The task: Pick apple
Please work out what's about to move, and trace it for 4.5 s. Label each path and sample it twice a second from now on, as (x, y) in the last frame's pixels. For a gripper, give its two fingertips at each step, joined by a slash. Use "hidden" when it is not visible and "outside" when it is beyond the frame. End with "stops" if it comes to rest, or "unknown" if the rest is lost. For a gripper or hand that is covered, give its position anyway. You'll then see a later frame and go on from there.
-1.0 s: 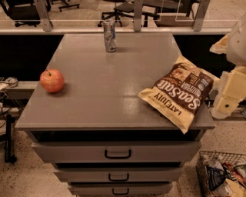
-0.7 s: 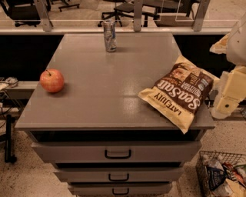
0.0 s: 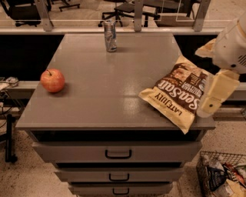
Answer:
red apple: (52, 81) (52, 81) (52, 81) (52, 81) (52, 81) (52, 81) (52, 81) (51, 81) (50, 81) (54, 73)
robot gripper: (202, 114)/(196, 53) (159, 109)/(156, 55) (133, 107)/(133, 56) (116, 106)/(118, 56) (94, 104)/(98, 57) (74, 102)/(80, 58) (57, 98)/(66, 58) (48, 96)/(57, 61) (40, 90)/(47, 69) (44, 82)/(50, 62)

